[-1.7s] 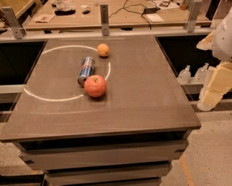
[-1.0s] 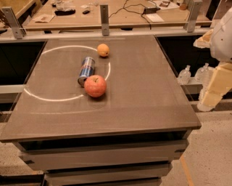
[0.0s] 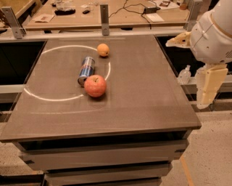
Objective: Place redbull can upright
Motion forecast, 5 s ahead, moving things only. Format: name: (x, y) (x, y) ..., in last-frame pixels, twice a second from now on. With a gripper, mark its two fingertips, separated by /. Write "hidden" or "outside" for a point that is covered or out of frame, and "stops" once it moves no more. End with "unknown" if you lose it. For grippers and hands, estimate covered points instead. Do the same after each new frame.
robot gripper: (166, 45)/(200, 108) (151, 51)/(199, 102) (144, 54)/(198, 98) (138, 49)/(193, 92) (127, 36)/(183, 75) (110, 27)/(170, 55) (92, 32)/(153, 46) (78, 36)/(137, 43) (68, 37)/(123, 44) (60, 41)/(113, 49) (56, 48)/(110, 53)

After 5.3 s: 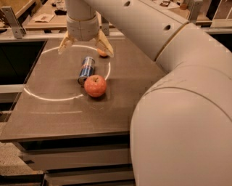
robot gripper: (59, 53)/(112, 56) (54, 58)/(106, 62) (47, 61)/(98, 65) (49, 62)/(98, 65) (58, 58)/(104, 61) (68, 56)/(113, 56) (75, 59)/(123, 51) (71, 70)/(120, 59) (62, 73)/(115, 64) (58, 68)/(110, 64) (56, 68)/(106, 66)

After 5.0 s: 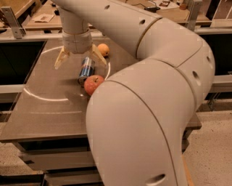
Red Bull can: (87, 71) (87, 71) (87, 71) (86, 71) (85, 71) (89, 67) (92, 64) (93, 63) (94, 62) (91, 62) (91, 64)
robot gripper: (56, 68)/(106, 66) (57, 69)/(104, 68) (63, 72)/(101, 69) (71, 72)/(98, 70) (78, 72)/(94, 70) (81, 68)/(98, 68) (85, 64)/(101, 66) (84, 62)/(101, 66) (85, 60)/(101, 66) (83, 58)/(99, 69) (83, 59)/(98, 71)

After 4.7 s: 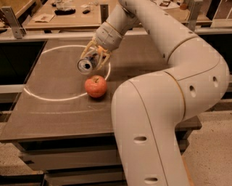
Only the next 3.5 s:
Red Bull can: (90, 63) (92, 64) (98, 62) (107, 57) (116, 55) (123, 56) (123, 61) (121, 67)
robot gripper: (81, 59)/(98, 70) (84, 59)/(98, 72) (92, 57)/(102, 71) (103, 54)/(107, 69) (113, 53)/(114, 68) (120, 54)/(121, 68) (120, 58)/(121, 73) (118, 65)/(118, 79)

